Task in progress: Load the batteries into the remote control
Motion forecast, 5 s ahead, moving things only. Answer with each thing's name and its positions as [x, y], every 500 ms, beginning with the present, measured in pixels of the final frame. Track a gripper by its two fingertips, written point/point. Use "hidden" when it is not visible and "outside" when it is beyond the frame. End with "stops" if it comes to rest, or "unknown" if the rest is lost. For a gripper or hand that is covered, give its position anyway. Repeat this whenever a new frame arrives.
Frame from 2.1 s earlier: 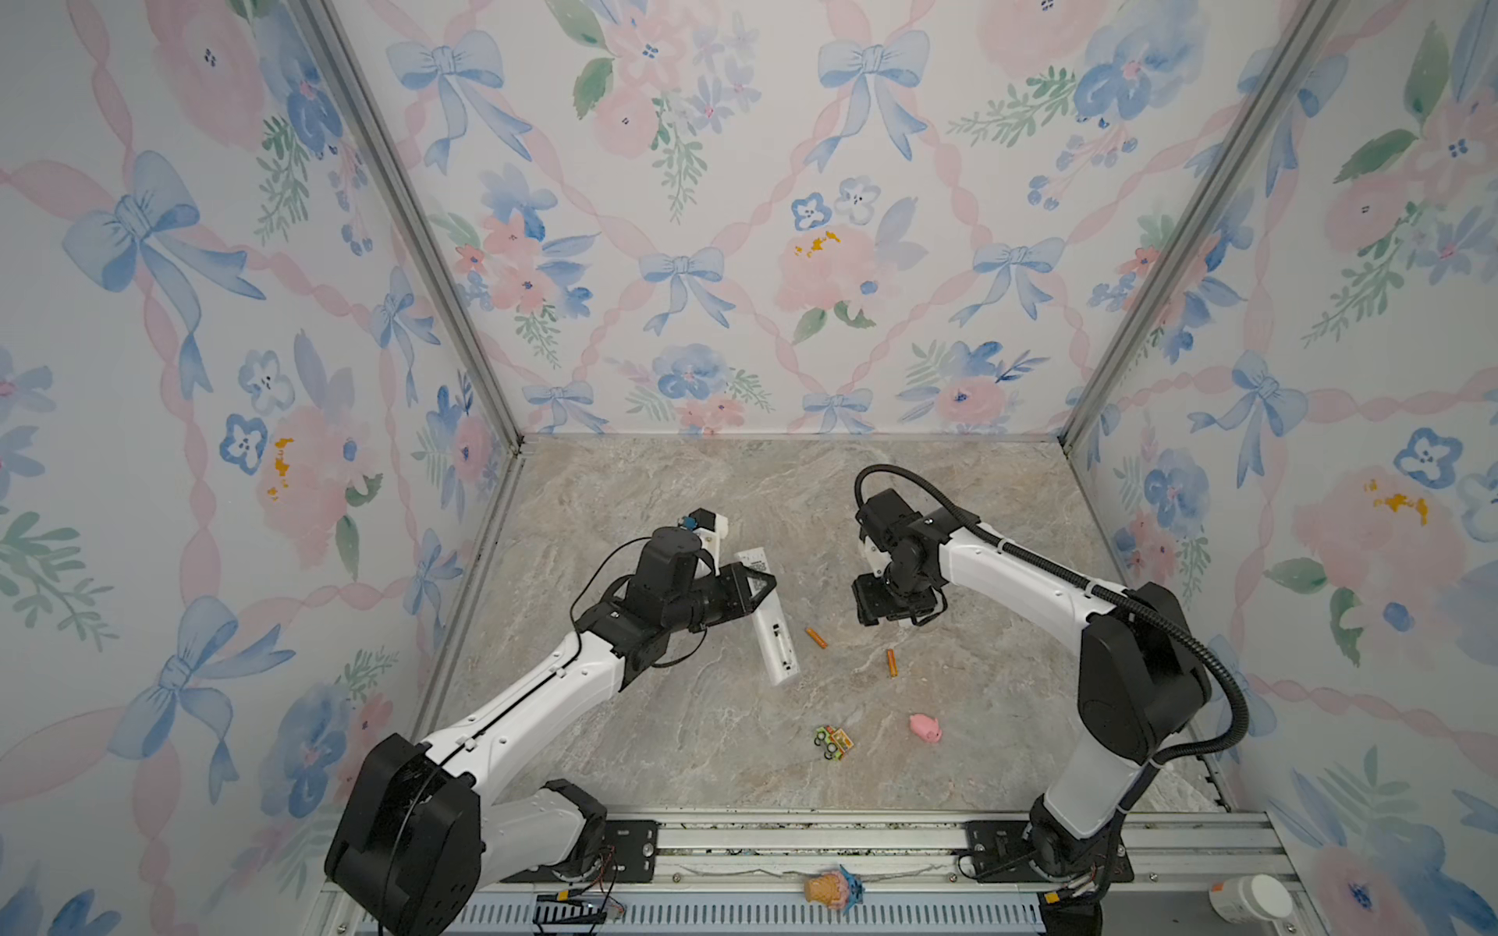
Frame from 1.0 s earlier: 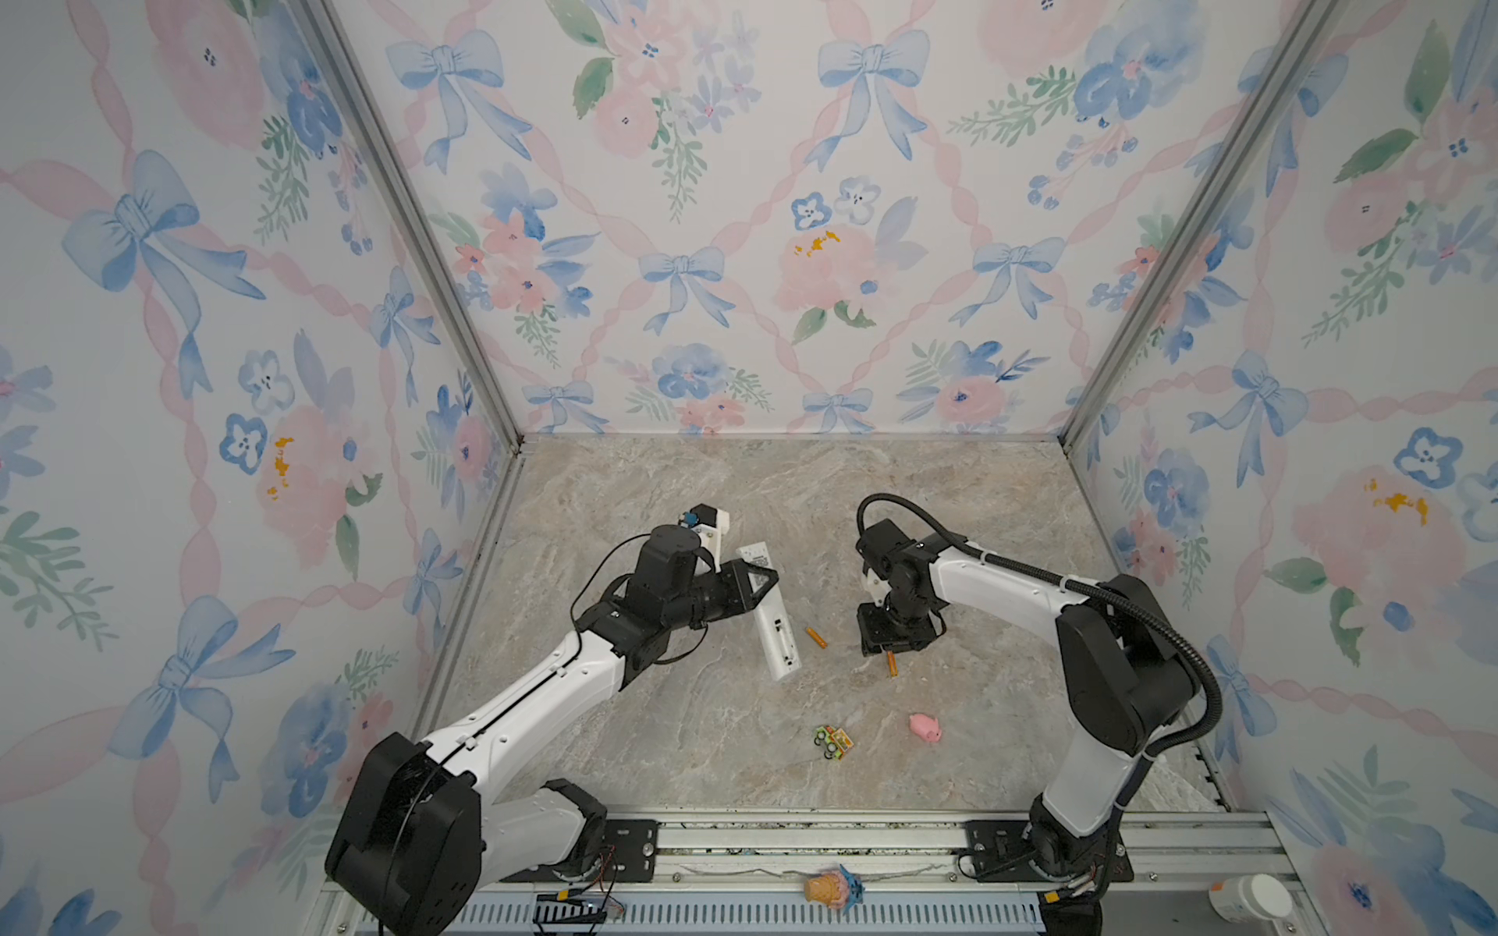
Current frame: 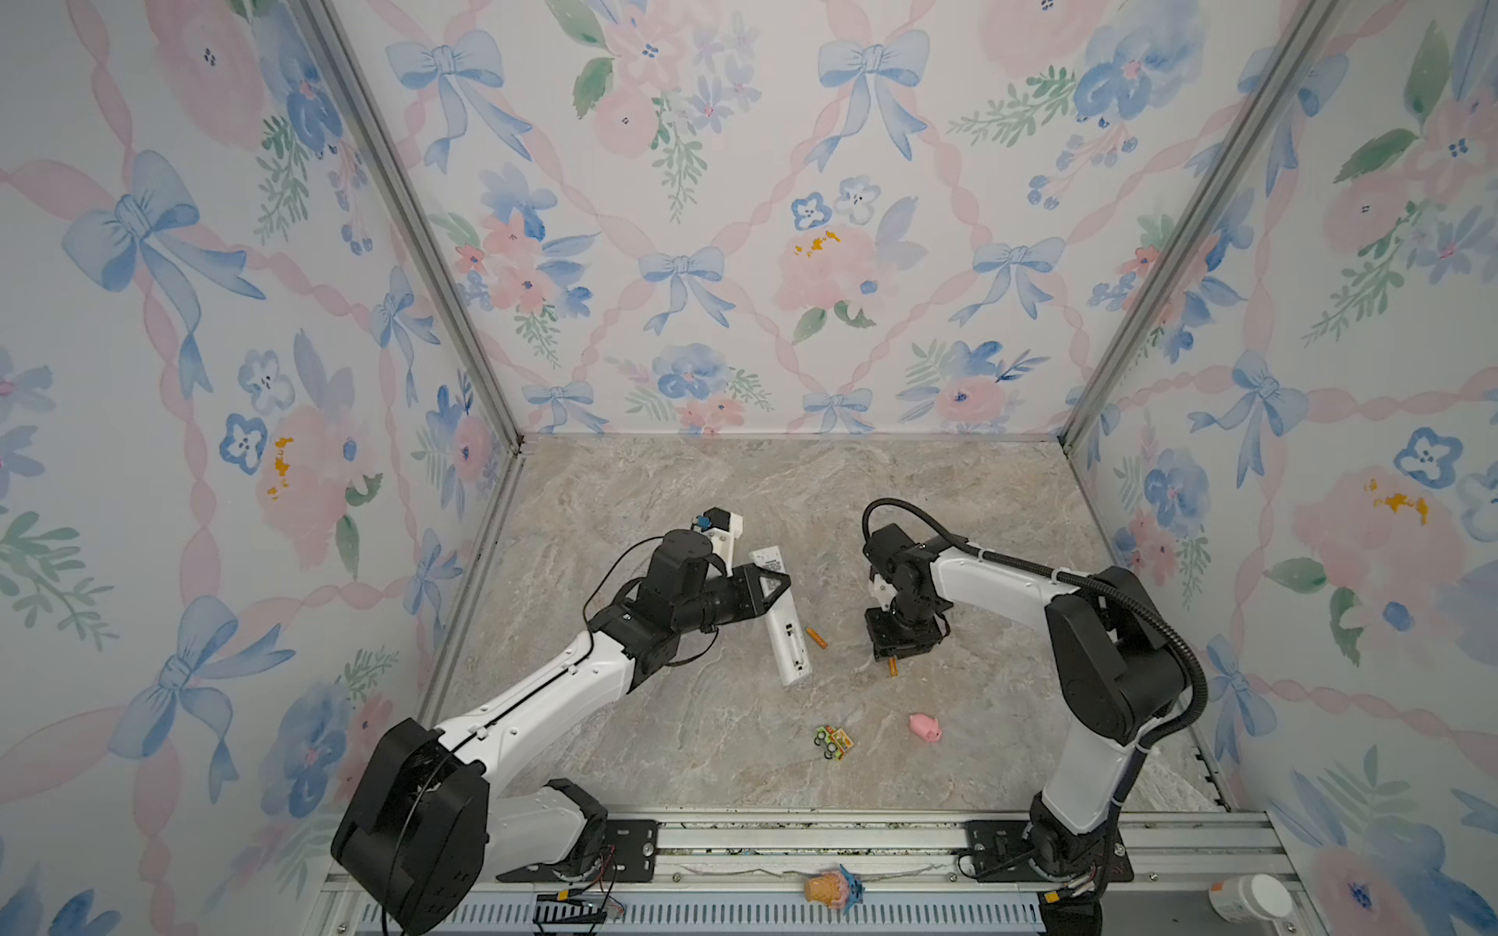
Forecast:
white remote control: [782, 615] [784, 615] [784, 615] [782, 614] [774, 607] [771, 599] [770, 585] [770, 577] stops
orange battery: [892, 662] [892, 662] [892, 662] [893, 662] [886, 658] [879, 641] [874, 618] [858, 592] [831, 584] [810, 583] [798, 585]
robot's left gripper: [780, 584]/[786, 582] [781, 585]/[788, 583] [781, 584]/[788, 582] [782, 586]/[788, 584] [774, 577]/[780, 575] [769, 569]/[775, 567] [766, 557]/[772, 556] [765, 546]/[770, 544] stops
robot's right gripper: [877, 658]/[897, 656] [882, 658]/[898, 656] [882, 655]/[894, 653] [886, 654]/[892, 654] [877, 651]/[882, 650] [871, 626]/[876, 626] [866, 605]/[870, 605] [855, 576]/[859, 575] [820, 561]/[824, 559] [799, 562]/[802, 560] [786, 566]/[790, 564]

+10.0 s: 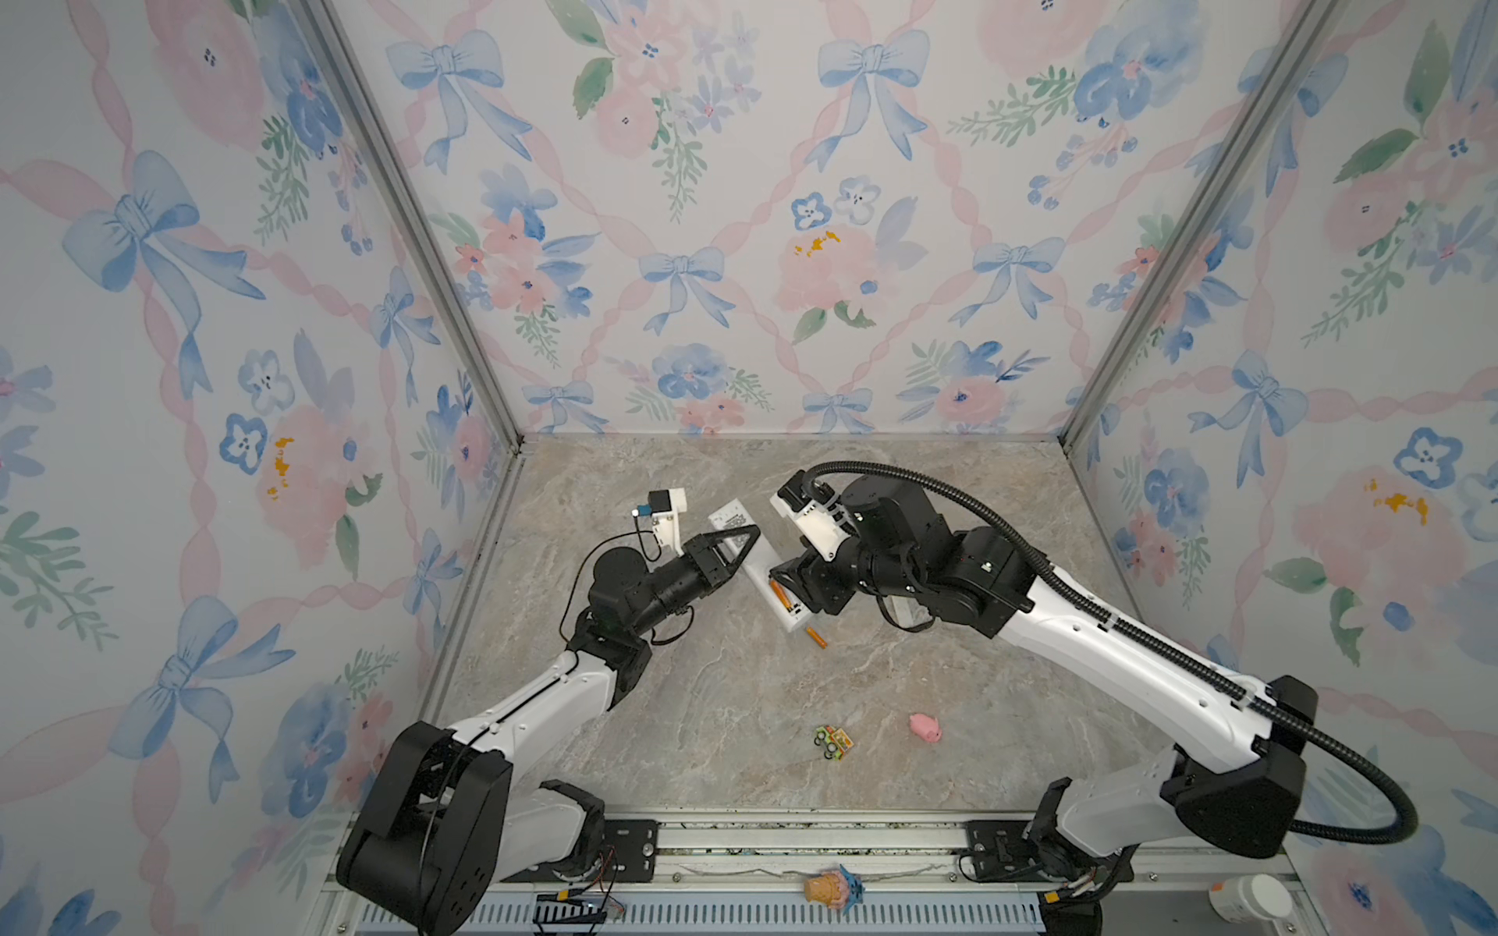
white remote control: [761, 566] [772, 571] [776, 575] [779, 579] stops
orange battery: [782, 597] [786, 604] [787, 610] [788, 615] [789, 621] stops
robot's left gripper: [755, 535]/[757, 533] [770, 539]/[772, 537] [780, 545]/[782, 543] [784, 549]/[785, 548] stops
robot's right gripper: [774, 571]/[802, 541] [802, 568]/[825, 521] [809, 615]/[815, 562] [799, 622]/[800, 581] [794, 621]/[795, 589] [788, 621]/[789, 594] [786, 620]/[786, 599] [786, 621]/[786, 605] stops

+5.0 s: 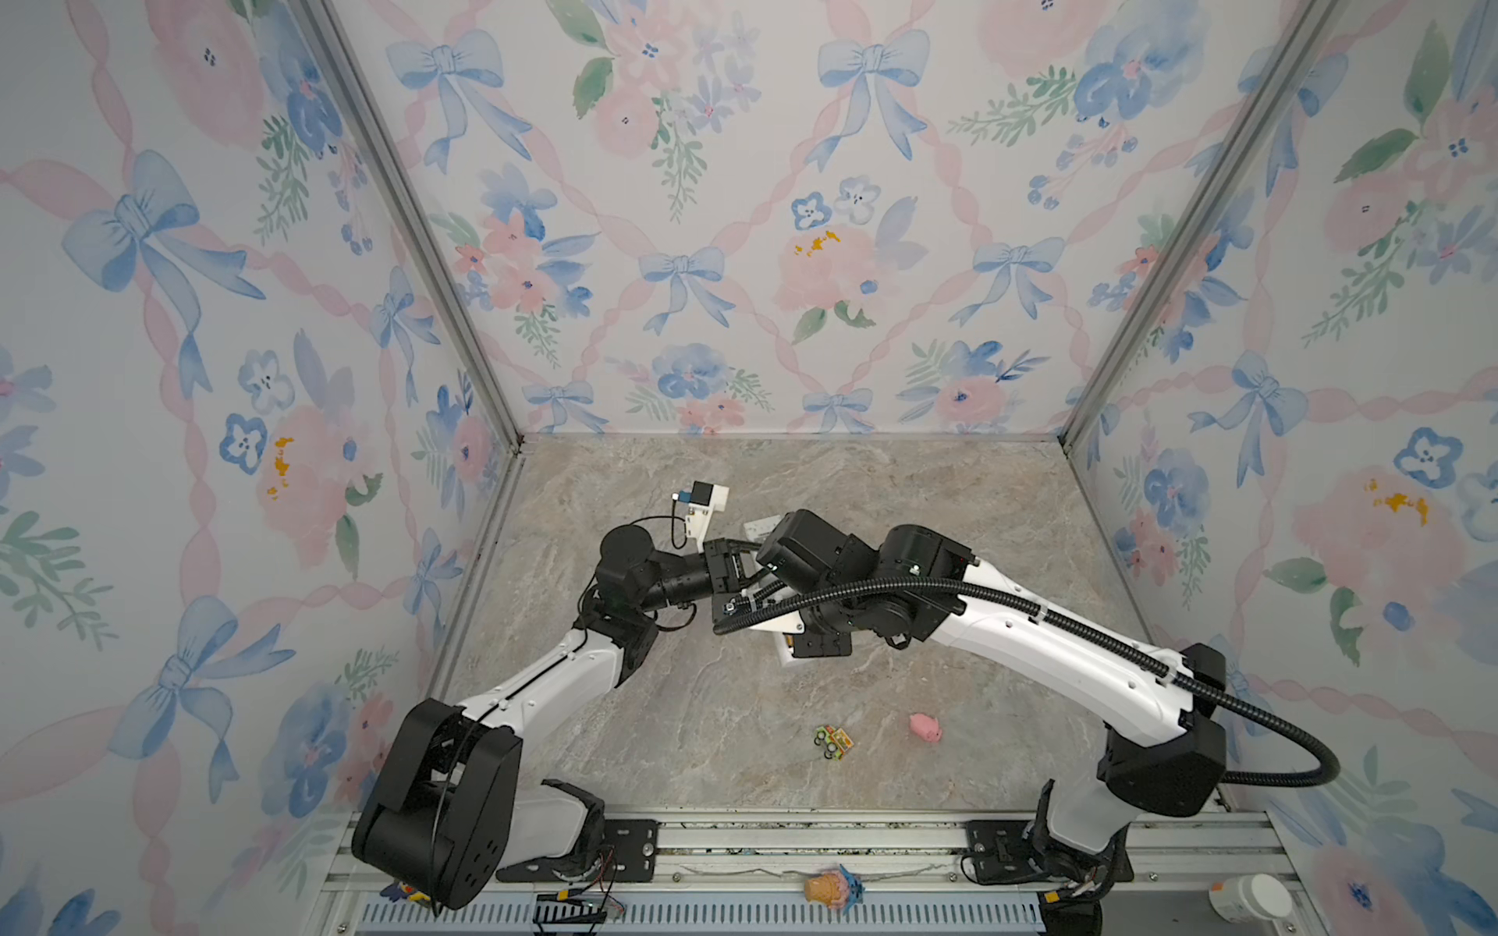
white remote control: [782, 590] [779, 585] [765, 580] [750, 588] [732, 595] [728, 608] stops
orange battery: [789, 632] hidden hidden [760, 618] [746, 626] [740, 639] stops
robot's left gripper: [785, 558]/[786, 556] [782, 553]/[784, 552] [768, 548]/[770, 546] [746, 557]/[749, 554] [730, 566]/[733, 563] [724, 579]/[727, 576] stops
robot's right gripper: [786, 619]/[786, 611] [789, 621]/[789, 613] [783, 615]/[784, 593] [784, 581]/[801, 537] [821, 555]/[853, 525] [821, 589]/[854, 572] [813, 617]/[842, 601] [800, 634]/[824, 617] [798, 638]/[818, 623] [800, 643]/[816, 629] [805, 645]/[814, 635]

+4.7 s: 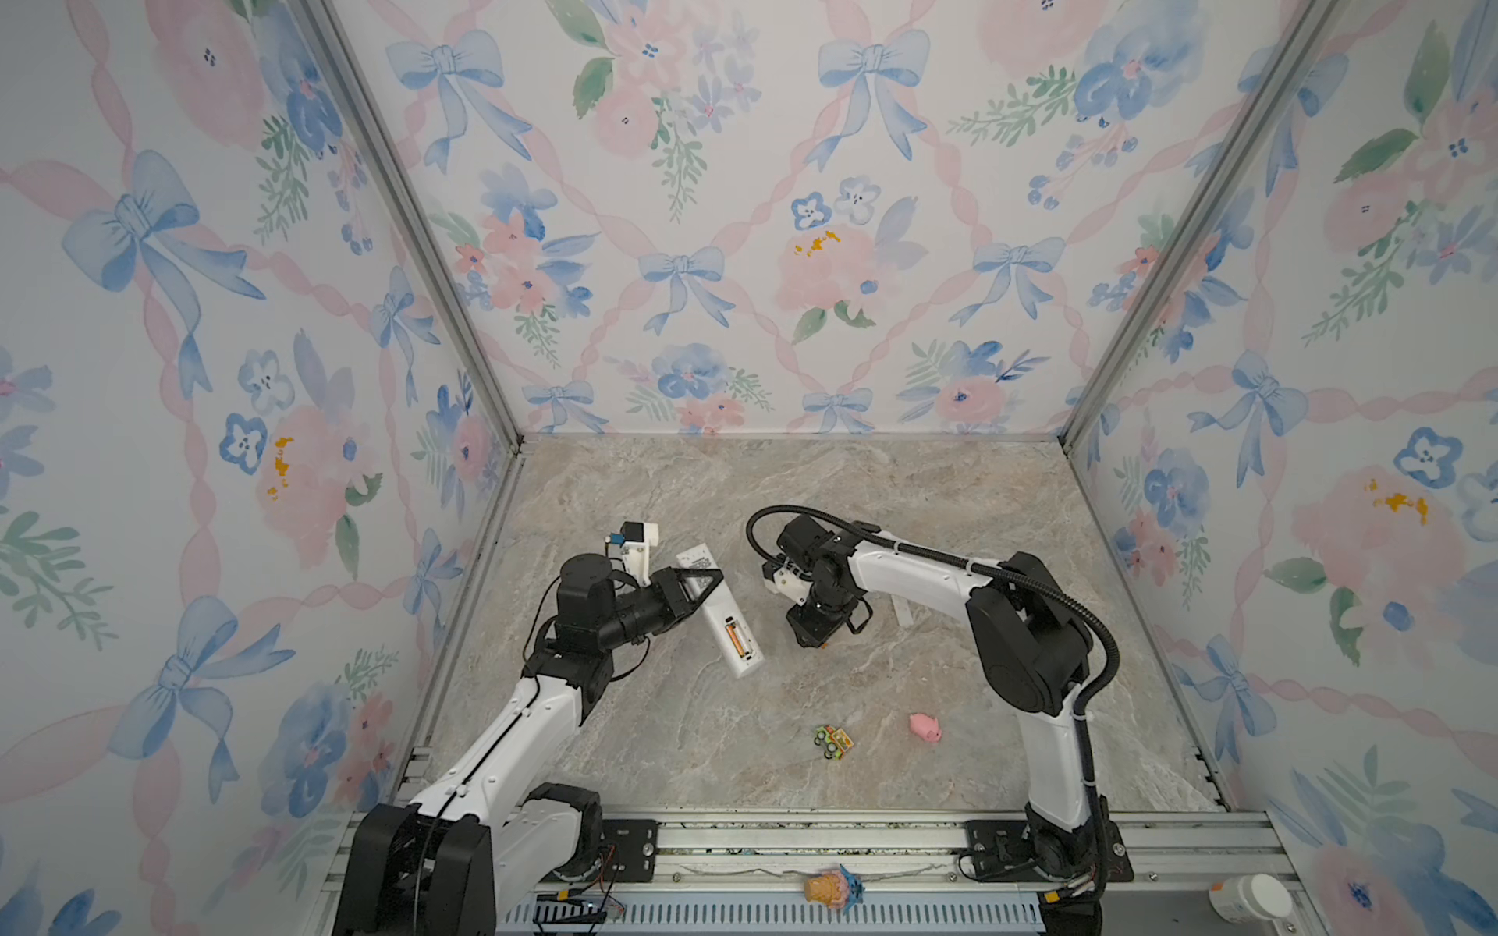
robot's right gripper: [800, 646]/[814, 632] [810, 643]/[813, 638] [813, 664]/[815, 658] [811, 671]/[815, 657] [811, 668]/[823, 645] [819, 612]/[855, 601] [801, 589]/[849, 617] [802, 627]/[833, 667] [802, 626]/[823, 662] [798, 630]/[818, 664] [802, 638]/[822, 670]

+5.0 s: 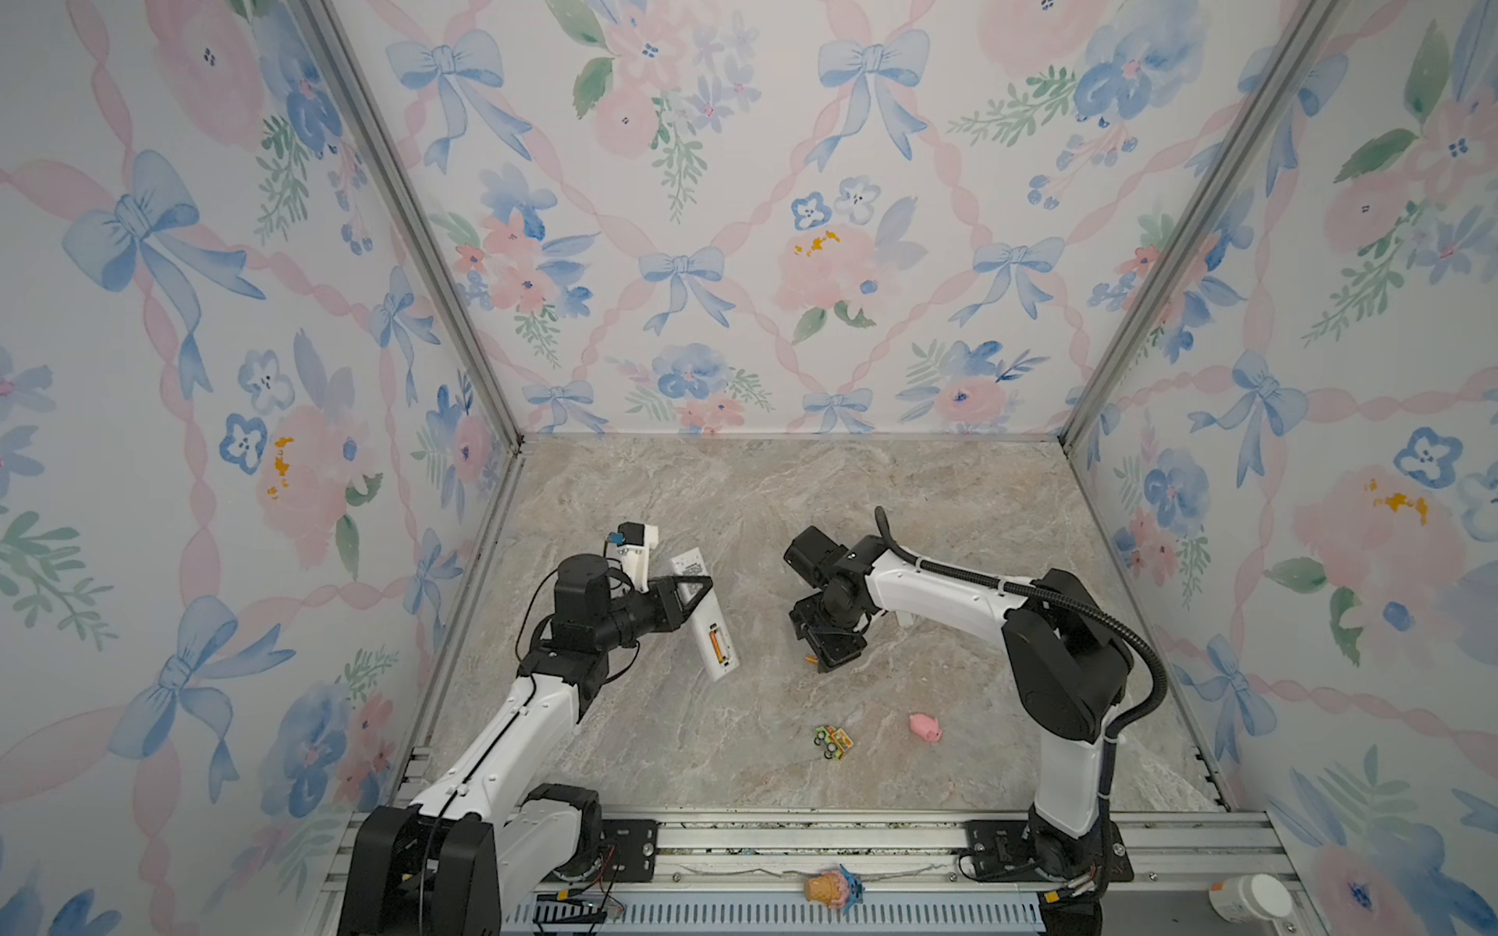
orange battery: [817, 662] [817, 662] [821, 664] [836, 653] [846, 643] stops
robot's right gripper: [802, 638]/[822, 670] [805, 645]/[822, 671] [815, 658]/[825, 670] [837, 648]/[842, 650] [842, 639]/[847, 639] stops

